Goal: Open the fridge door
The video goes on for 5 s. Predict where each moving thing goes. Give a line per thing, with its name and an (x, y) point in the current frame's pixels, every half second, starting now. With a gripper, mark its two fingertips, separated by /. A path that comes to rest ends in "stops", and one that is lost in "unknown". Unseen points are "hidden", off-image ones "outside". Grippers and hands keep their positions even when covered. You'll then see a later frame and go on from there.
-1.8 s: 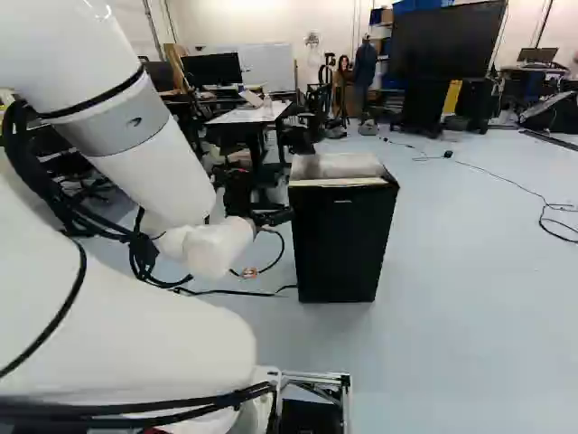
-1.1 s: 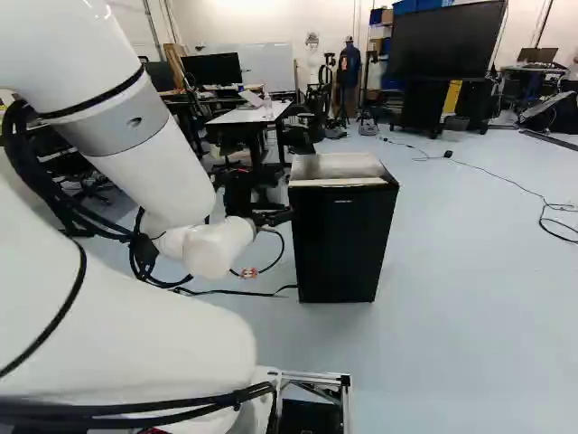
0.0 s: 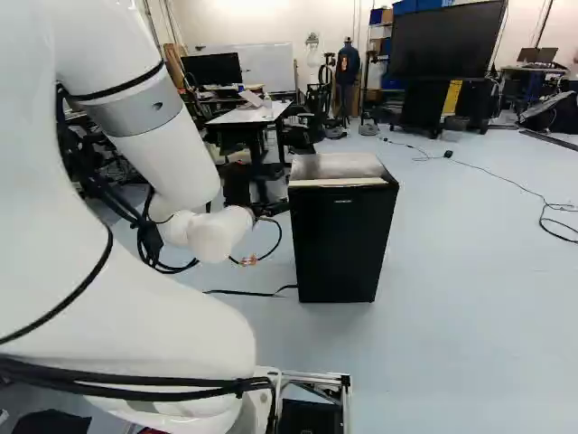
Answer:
robot's right gripper: (245, 201)/(284, 201) (242, 193)/(280, 194) (243, 194)/(280, 195) (250, 195)/(284, 198) (257, 197)/(290, 202) (266, 199)/(295, 206) (272, 203)/(299, 212) (274, 202)/(301, 212) (276, 200)/(301, 212) (277, 198)/(300, 213) (275, 198)/(296, 214)

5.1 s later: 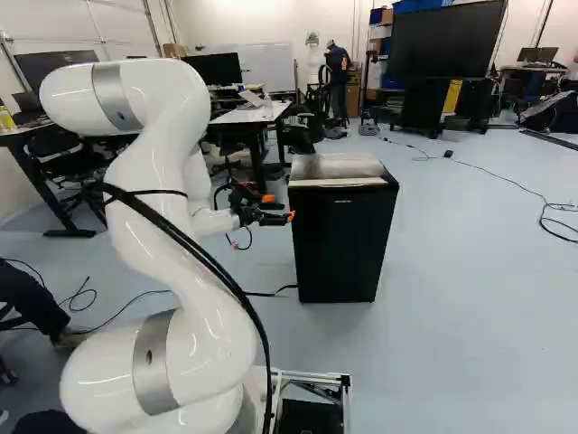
robot's right gripper: (275, 199)/(295, 214) (276, 202)/(296, 217) (280, 202)/(298, 218) (284, 202)/(301, 220) stops

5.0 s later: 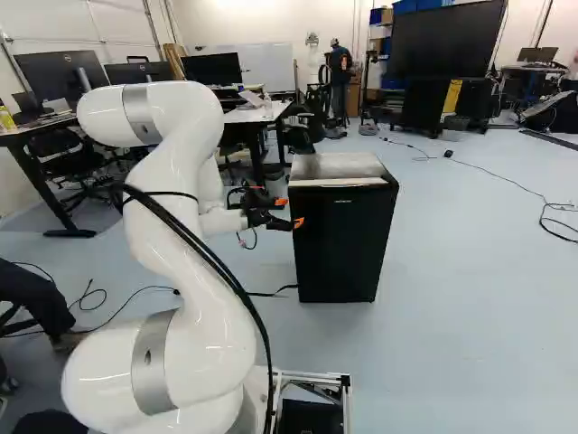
black mini fridge door: (340, 241) (340, 241) (340, 241) (341, 245) (343, 250) (345, 255) (346, 260) (347, 260) stops
robot's right gripper: (288, 203)/(304, 221) (290, 203)/(306, 222) (292, 204)/(307, 224) (293, 212)/(308, 233) (295, 228)/(307, 251) (296, 248)/(306, 274) (292, 252)/(304, 278) (285, 247)/(297, 272) (290, 239)/(300, 265) (304, 239)/(311, 267) (320, 244)/(325, 275)

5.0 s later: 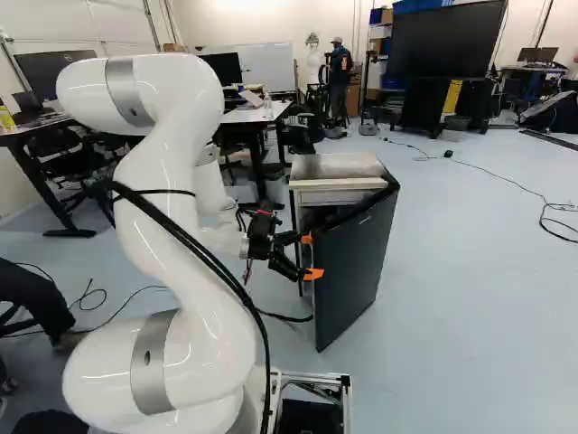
black mini fridge door: (350, 263) (359, 269) (366, 273) (366, 274) (367, 274) (367, 274) (367, 274) (367, 274) (367, 274) (374, 276) (392, 280)
robot's right gripper: (320, 244)/(325, 275) (340, 259)/(336, 294) (346, 281)/(336, 321) (345, 280)/(338, 319) (338, 269)/(335, 306) (322, 256)/(323, 291) (330, 234)/(325, 272) (346, 225)/(336, 262) (365, 225)/(351, 262) (382, 234)/(361, 269) (394, 244)/(366, 275)

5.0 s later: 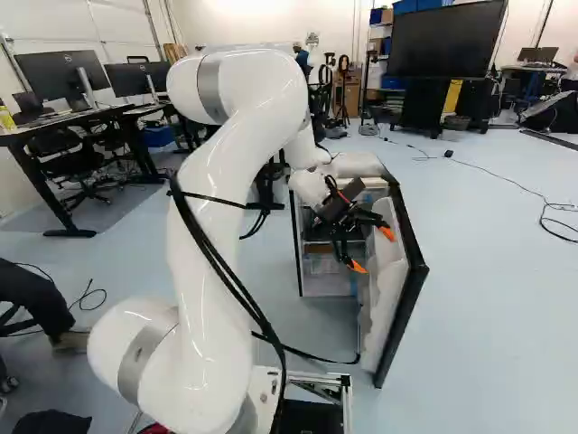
black mini fridge door: (392, 280) (402, 282) (413, 283) (423, 282) stops
robot's right gripper: (393, 244)/(366, 275) (404, 245)/(373, 272) (412, 236)/(381, 262) (419, 232)/(388, 258) (413, 237)/(383, 264) (405, 235)/(382, 267) (392, 227)/(381, 262) (377, 221)/(378, 255) (368, 218)/(380, 250) (362, 217)/(381, 246) (360, 216)/(381, 245)

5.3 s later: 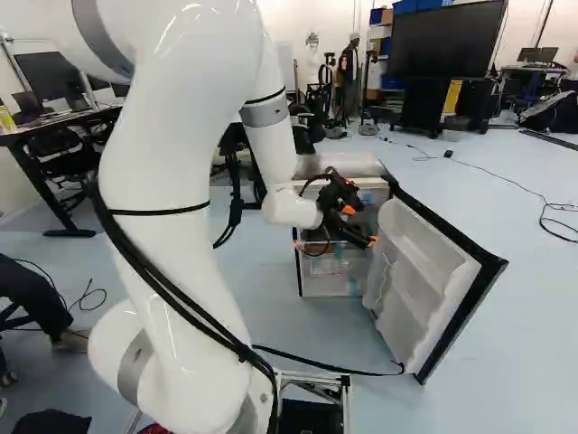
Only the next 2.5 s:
robot's right gripper: (355, 213)/(377, 241) (341, 206)/(367, 231) (317, 200)/(348, 218) (288, 198)/(323, 210) (265, 202)/(304, 207) (252, 206)/(292, 207)

